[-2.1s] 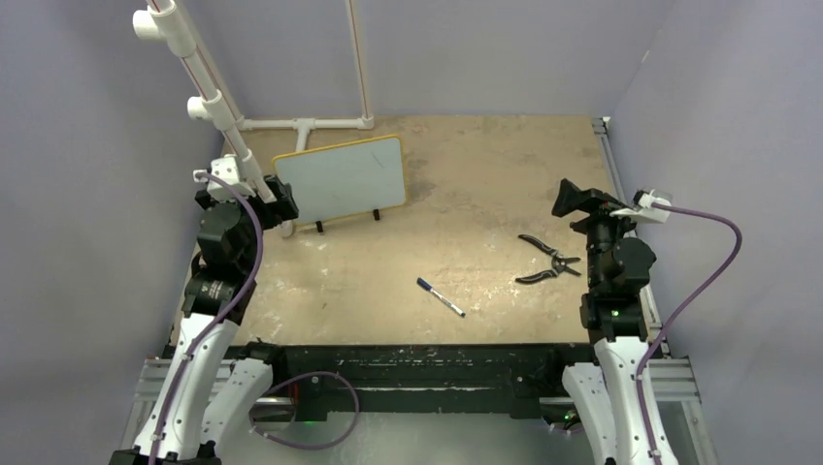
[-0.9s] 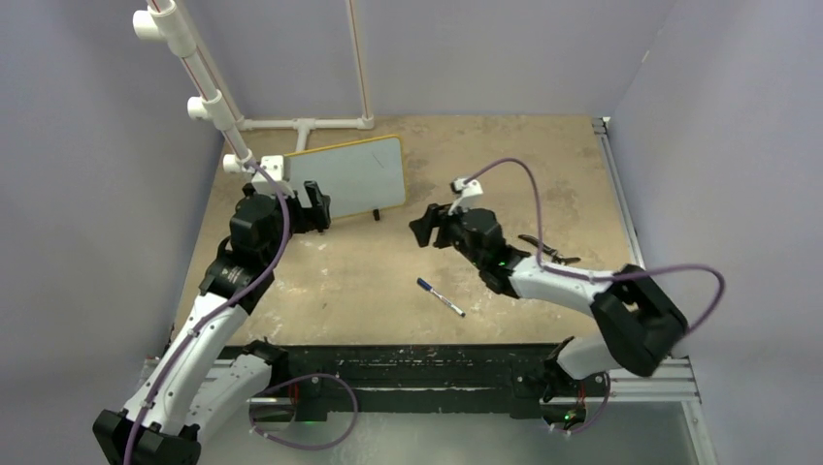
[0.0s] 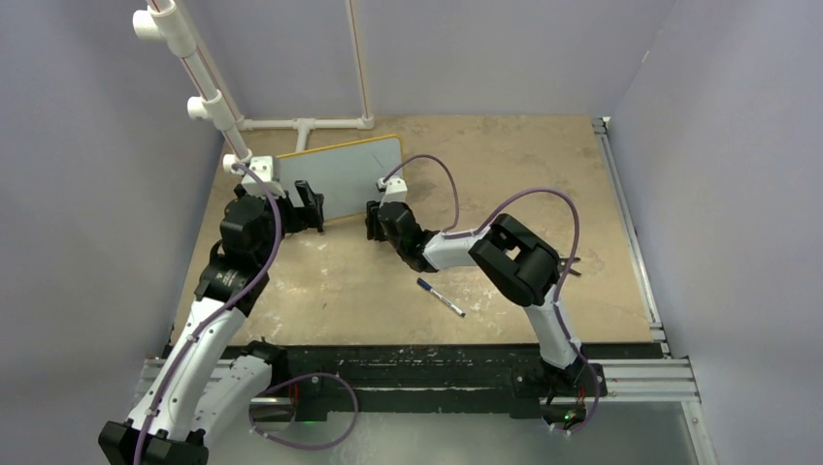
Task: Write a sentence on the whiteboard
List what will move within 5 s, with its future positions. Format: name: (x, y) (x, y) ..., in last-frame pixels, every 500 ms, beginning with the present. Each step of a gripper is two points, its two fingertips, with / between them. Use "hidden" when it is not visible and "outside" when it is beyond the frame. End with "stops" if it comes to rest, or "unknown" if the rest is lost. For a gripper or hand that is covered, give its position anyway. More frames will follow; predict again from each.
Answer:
yellow-framed whiteboard: (341, 180) (341, 180) (358, 190) (387, 207) (405, 215) stops
white marker pen: (441, 298) (441, 298) (441, 298) (441, 298) (441, 298) (441, 298) (441, 298) (438, 299) (432, 300) (427, 307) (430, 316)
robot's left gripper: (282, 196)/(321, 194) (283, 196)/(321, 194) (287, 196)/(325, 196) (297, 196)/(333, 199) (303, 198)/(338, 201) (306, 199)/(341, 204) (306, 202)/(341, 207) (311, 203)/(345, 210) (369, 223)/(391, 251) (405, 272)/(414, 311) (413, 302)/(415, 326)
robot's right gripper: (367, 219)/(381, 216) (372, 216)/(380, 214) (387, 222)/(389, 222) (420, 243)/(421, 243) (432, 251)/(447, 249) (424, 279)/(442, 273) (436, 305)/(452, 300) (440, 303)/(442, 302) (431, 300)/(431, 300) (425, 304)/(425, 304) (427, 322)/(427, 322)

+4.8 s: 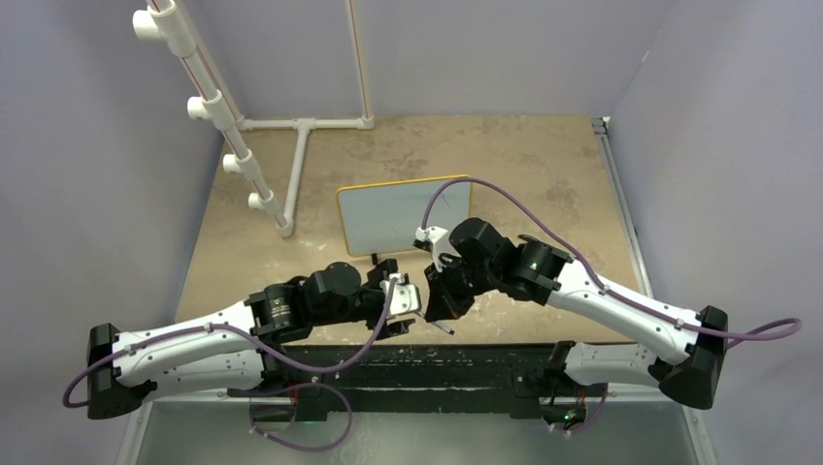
white marker pen: (430, 316) hidden hidden hidden hidden hidden hidden hidden (435, 290) (440, 289) (445, 289)
robot's left gripper: (409, 282)/(415, 319) (416, 321)/(416, 325) (409, 293)/(410, 298) (412, 302)/(413, 307) (414, 303)/(415, 307) (416, 302)/(417, 307) (417, 301)/(418, 306) (417, 299)/(418, 307) (413, 293)/(417, 311) (418, 304)/(419, 315) (423, 306)/(424, 311)
robot's right gripper: (427, 315)/(427, 315) (425, 319)/(425, 319) (414, 321)/(427, 303) (411, 301)/(419, 292) (408, 304)/(415, 298) (415, 299)/(416, 298) (415, 296)/(421, 290) (417, 291)/(417, 291) (422, 287)/(423, 286) (426, 287)/(427, 286) (431, 287)/(432, 286)

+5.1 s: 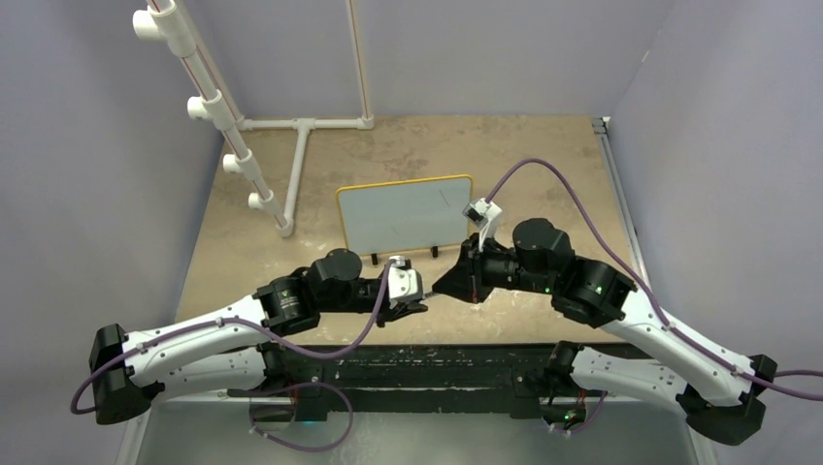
white marker pen: (446, 289) (458, 278) (467, 266) (460, 264) (456, 263) (455, 261) stops
robot's left gripper: (426, 300)/(427, 306) (415, 295)/(416, 301) (401, 290)/(404, 294) (348, 287)/(353, 287) (339, 287)/(349, 287) (346, 272)/(368, 273) (367, 260)/(388, 261) (375, 264)/(395, 267) (377, 265)/(398, 268) (369, 262)/(392, 264) (378, 258)/(400, 260)
robot's right gripper: (435, 283)/(436, 282) (455, 269)/(456, 268) (462, 258)/(463, 257) (454, 255)/(455, 254) (451, 255)/(453, 254) (452, 252)/(453, 251) stops

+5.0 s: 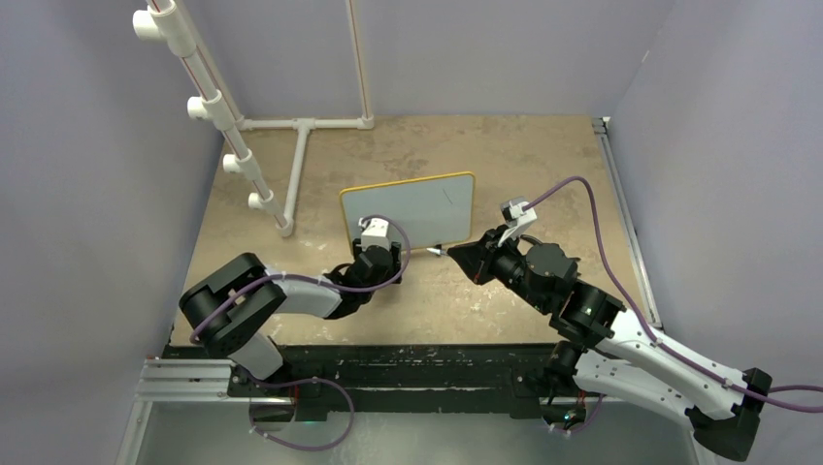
white marker pen: (453, 256) (454, 254) (456, 251) (440, 243) (418, 227) (404, 213) (395, 204) (389, 205) (386, 208) (386, 219) (385, 218)
robot's left gripper: (379, 258)/(400, 260) (395, 266)/(417, 271) (385, 263)/(411, 272) (367, 189)/(393, 202) (340, 189)/(362, 197) (353, 203)/(362, 207) (359, 207)/(361, 209) stops
robot's right gripper: (451, 247)/(452, 247) (453, 246)/(454, 245) (456, 244)/(457, 244) (436, 238)/(437, 238) (417, 219)/(419, 219) (403, 202)/(404, 201) (391, 198)/(392, 197) (386, 199)/(387, 198) (382, 200)/(383, 200) (382, 213)/(384, 212) (385, 217)/(386, 216)

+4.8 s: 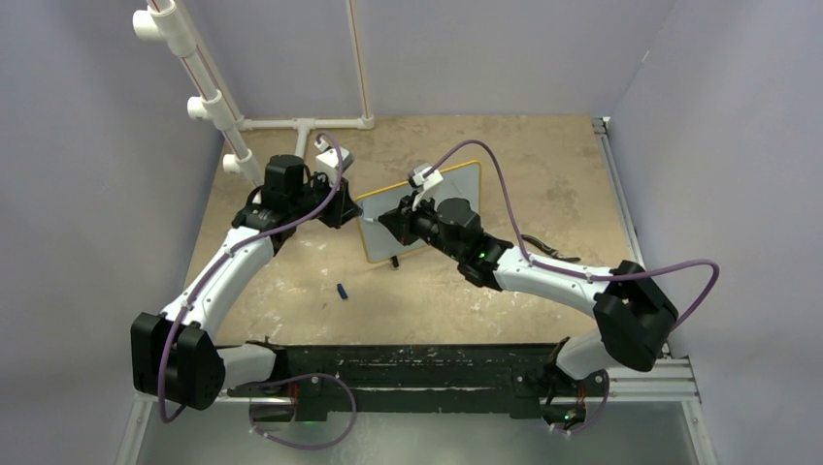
robot's right gripper: (381, 215)/(383, 214) (386, 210)/(388, 209) (385, 209)/(386, 208) (386, 208)/(387, 208) (389, 206)/(391, 205) (393, 204)/(394, 204) (390, 200)/(392, 199) (389, 203)/(390, 203) (394, 217)/(395, 216) (398, 210)/(399, 209) (398, 209)/(400, 209)

